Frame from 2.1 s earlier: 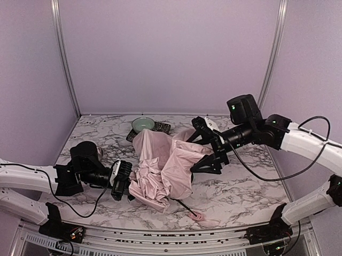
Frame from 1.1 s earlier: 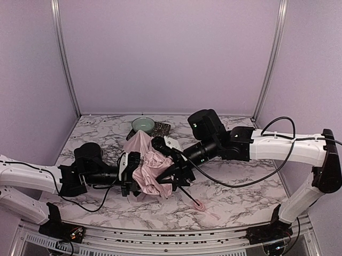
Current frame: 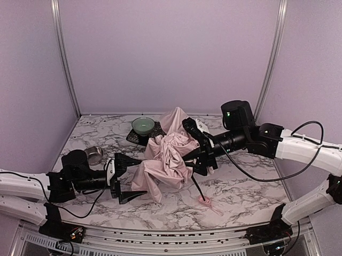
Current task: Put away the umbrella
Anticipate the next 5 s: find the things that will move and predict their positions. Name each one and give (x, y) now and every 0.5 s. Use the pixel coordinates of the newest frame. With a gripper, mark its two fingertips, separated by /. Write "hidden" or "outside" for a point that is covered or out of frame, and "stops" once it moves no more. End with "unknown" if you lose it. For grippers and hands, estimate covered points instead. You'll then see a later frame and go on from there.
pink folding umbrella with black lining: (173, 157) (194, 122) (196, 137) (184, 183) (183, 194) (183, 198) (182, 199) (182, 198) (180, 206) (179, 202) (179, 201)
robot's left gripper: (142, 162)/(146, 191) (138, 161)/(145, 188) (137, 157)/(147, 183) (142, 166)/(148, 189) (154, 188)/(153, 217) (161, 192)/(162, 209) (158, 206)/(158, 211) (159, 209)/(158, 214) (161, 198)/(161, 203) (162, 196)/(162, 199) (160, 199)/(160, 202)
robot's right gripper: (177, 163)/(176, 155) (191, 137)/(193, 131) (207, 109)/(211, 103) (176, 186)/(177, 180) (168, 200)/(168, 196) (164, 205)/(164, 198) (166, 170)/(168, 156) (166, 164)/(172, 159) (159, 202)/(159, 200) (166, 179)/(171, 175) (191, 168)/(203, 164)

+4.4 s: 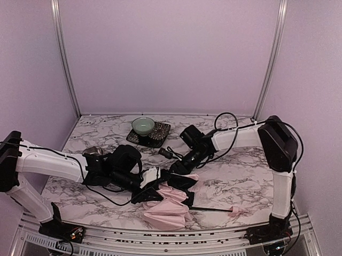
pink folding umbrella with black lining: (179, 202) (179, 202) (179, 201) (179, 200) (179, 201) (180, 193) (182, 189) (182, 185) (182, 186) (181, 188) (179, 189)
robot's left gripper: (162, 195)/(162, 199) (160, 198)/(160, 202) (160, 200)/(160, 204) (160, 200)/(160, 204) (161, 205)/(161, 206) (161, 208)/(161, 208) (165, 200)/(165, 200) (165, 191)/(165, 191) (164, 190)/(165, 191) (163, 191)/(163, 191) (158, 180)/(161, 188)
robot's right gripper: (165, 182)/(169, 179) (190, 164)/(201, 160) (192, 190)/(203, 186) (188, 189)/(188, 189) (175, 168)/(175, 168) (163, 147)/(163, 147) (170, 150)/(170, 150) (174, 143)/(186, 139) (180, 163)/(186, 154) (170, 183)/(172, 181) (171, 185)/(171, 185)

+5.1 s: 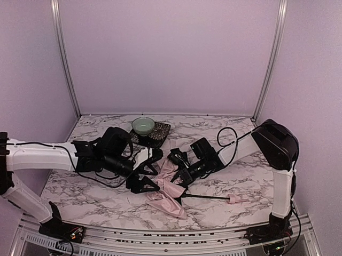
pink folding umbrella with black lining: (179, 188) (180, 187) (180, 186) (178, 183) (177, 181) (177, 180) (177, 180) (177, 181) (176, 181) (178, 179) (179, 177)
robot's left gripper: (157, 175)/(159, 189) (166, 195)/(162, 214) (170, 188)/(170, 188) (164, 180)/(164, 180) (166, 180)/(166, 180) (166, 180)/(166, 180) (166, 181)/(166, 181) (164, 178)/(166, 180) (159, 157)/(164, 168) (165, 174)/(166, 178) (168, 177)/(168, 178)
robot's right gripper: (170, 186)/(170, 186) (168, 186)/(169, 186) (167, 191)/(167, 191) (166, 193)/(166, 193) (177, 188)/(179, 188) (182, 173)/(187, 169) (171, 183)/(173, 180) (173, 181)/(173, 181) (173, 181)/(173, 181) (173, 179)/(173, 179) (176, 160)/(180, 159)

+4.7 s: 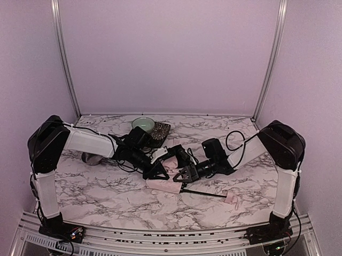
robot's left gripper: (168, 178)/(168, 178) (168, 178)/(168, 178) (168, 178)/(168, 179) (171, 177)/(171, 178) (170, 175)/(170, 175) (169, 176)/(169, 176) (170, 177)/(170, 177) (170, 177)/(170, 177) (169, 179)/(169, 179) (156, 162)/(161, 165) (146, 170)/(148, 182)
robot's right gripper: (174, 179)/(176, 179) (174, 153)/(179, 153) (180, 160)/(180, 160) (178, 169)/(178, 169) (174, 172)/(174, 172) (189, 156)/(192, 157) (170, 182)/(174, 161) (177, 194)/(174, 175) (175, 185)/(174, 177) (173, 187)/(173, 179) (169, 190)/(169, 183)

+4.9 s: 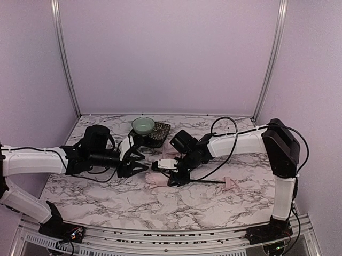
pink folding umbrella with black lining: (179, 175) (177, 190) (180, 189) (183, 188) (185, 187) (184, 186) (179, 184) (172, 179) (167, 173) (164, 172) (162, 172)
robot's left gripper: (145, 158)/(148, 168) (154, 183)/(153, 201) (158, 192)/(157, 202) (163, 193)/(163, 199) (165, 192)/(165, 198) (164, 191)/(163, 197) (159, 190)/(159, 196) (153, 183)/(154, 188) (152, 176)/(154, 181) (153, 174)/(156, 178) (149, 179)/(152, 182)
robot's right gripper: (170, 187)/(170, 181) (165, 202)/(164, 198) (165, 202)/(165, 199) (177, 187)/(178, 182) (189, 171)/(195, 167) (188, 188)/(192, 187) (180, 186)/(180, 186) (188, 156)/(191, 156) (184, 179)/(190, 174) (170, 176)/(173, 172) (163, 177)/(165, 175)

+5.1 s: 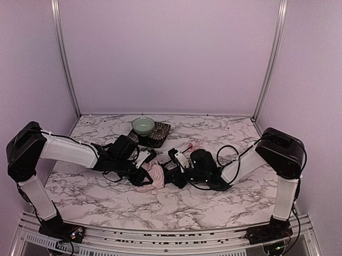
pink folding umbrella with black lining: (162, 172) (170, 178) (177, 184) (181, 189) (181, 192) (181, 193) (179, 195) (175, 202) (176, 208) (180, 209) (181, 204)
robot's left gripper: (149, 179)/(152, 181) (158, 182)/(161, 185) (169, 188)/(172, 192) (171, 194)/(173, 197) (171, 197)/(173, 200) (170, 197)/(173, 201) (139, 147)/(147, 156) (141, 189)/(140, 208) (163, 199)/(155, 222) (162, 203)/(159, 216) (165, 199)/(163, 211)
robot's right gripper: (164, 177)/(167, 174) (174, 185)/(179, 181) (181, 173)/(187, 165) (182, 204)/(179, 187) (185, 205)/(179, 187) (181, 200)/(179, 193) (172, 202)/(171, 196) (168, 206)/(168, 202) (169, 214)/(168, 211) (170, 211)/(170, 209) (177, 197)/(179, 192)

